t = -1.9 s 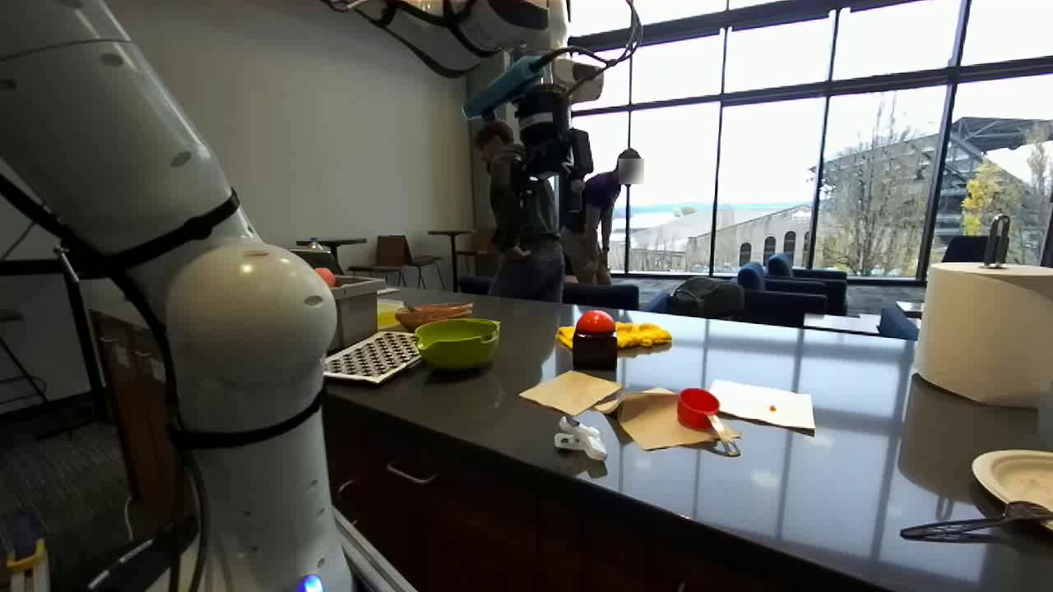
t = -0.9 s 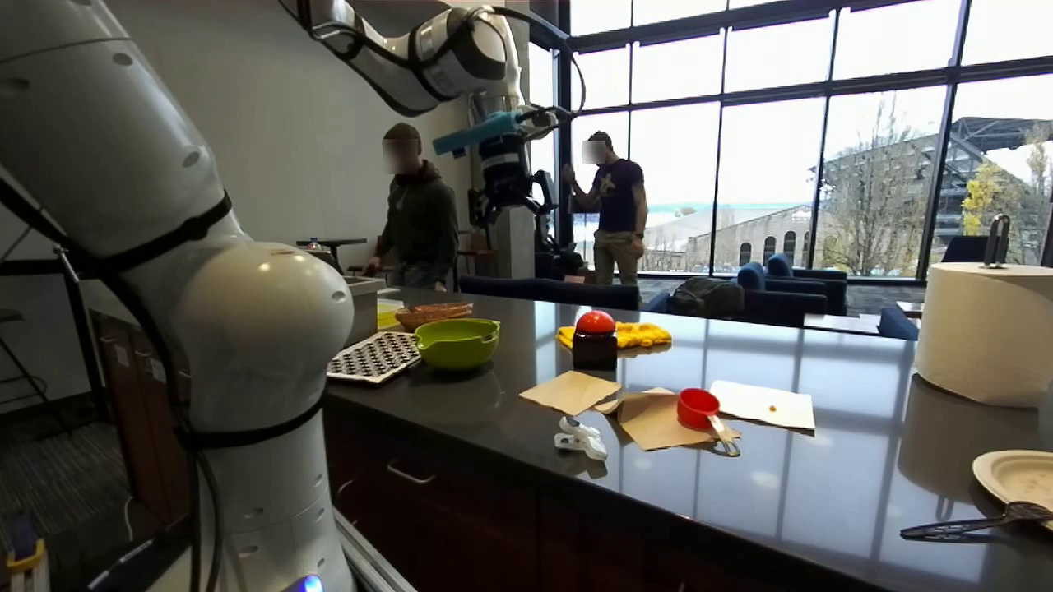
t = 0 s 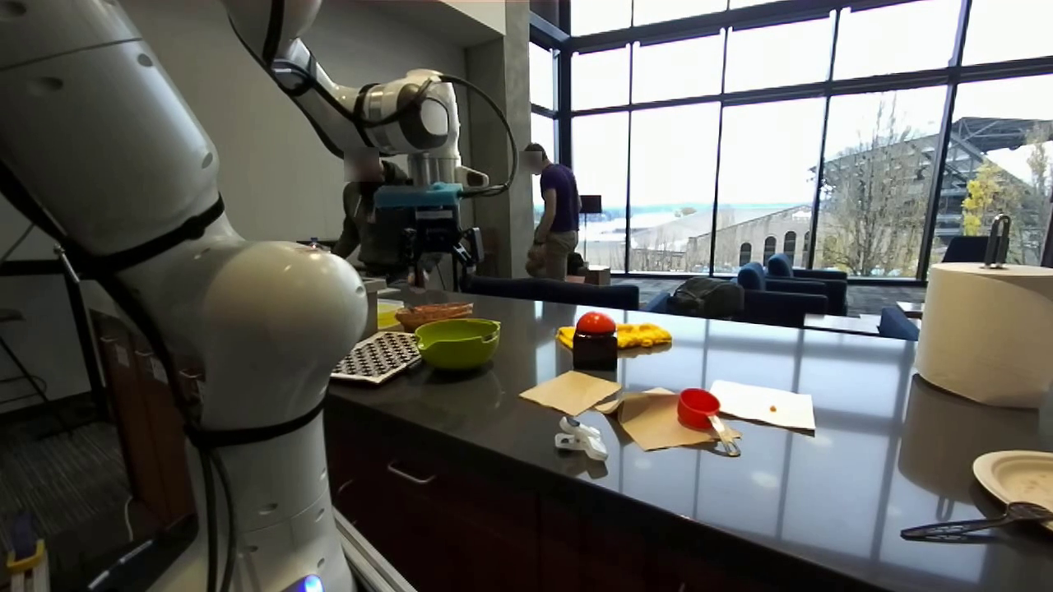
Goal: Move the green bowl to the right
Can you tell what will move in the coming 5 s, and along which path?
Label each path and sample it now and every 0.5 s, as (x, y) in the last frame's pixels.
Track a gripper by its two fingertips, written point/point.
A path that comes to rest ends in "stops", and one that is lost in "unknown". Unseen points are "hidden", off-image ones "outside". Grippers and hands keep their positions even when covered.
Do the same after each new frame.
robot gripper: (415, 293)/(466, 291) (410, 296)/(461, 293) (410, 299)/(461, 296) (407, 309)/(455, 304) (421, 303)/(466, 296) (435, 309)/(479, 303) (449, 315)/(491, 311) (462, 321)/(503, 317) (462, 322)/(503, 319) (466, 326)/(506, 325) (467, 332)/(505, 335)

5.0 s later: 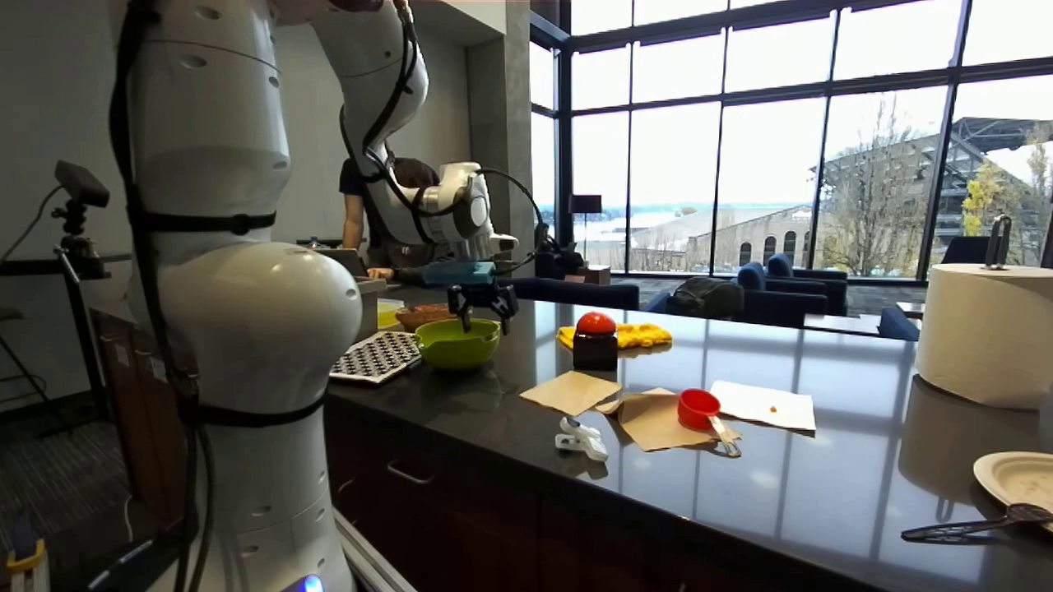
green bowl: (457, 344) (457, 344) (457, 344) (456, 344) (456, 344) (457, 343) (467, 342) (481, 342) (499, 348) (509, 354) (511, 359)
robot gripper: (467, 332)/(505, 335) (467, 338)/(505, 345) (472, 339)/(503, 352) (491, 348)/(497, 350) (492, 347)/(497, 349) (494, 345)/(499, 346) (505, 342)/(510, 344) (517, 344)/(522, 345) (534, 352)/(539, 354) (545, 361)/(550, 363) (548, 369)/(553, 370)

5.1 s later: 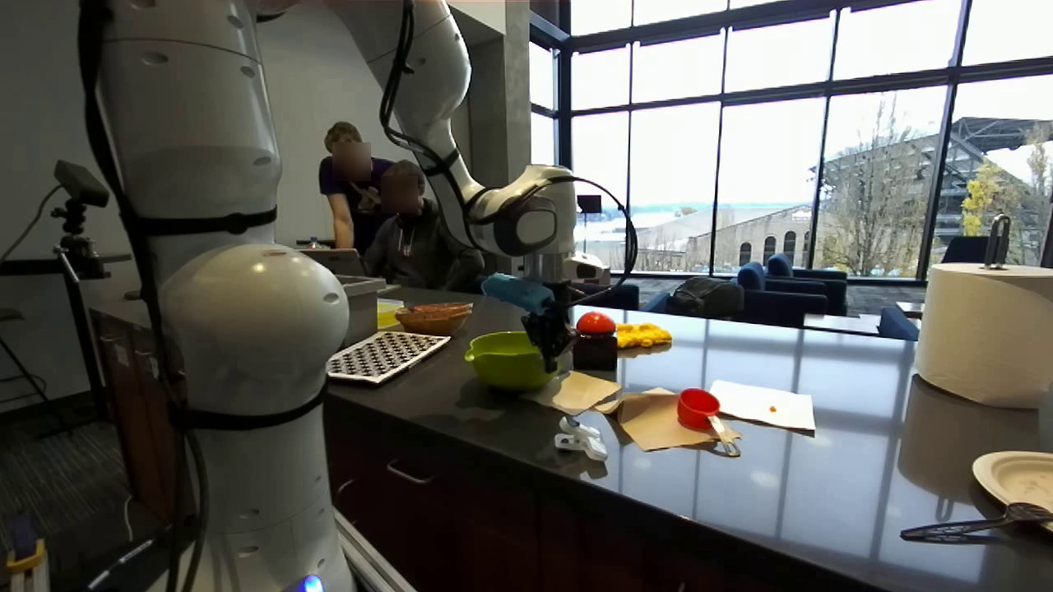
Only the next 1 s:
robot gripper: (548, 370)/(553, 372) (547, 372)/(553, 374) (533, 350)/(561, 367)

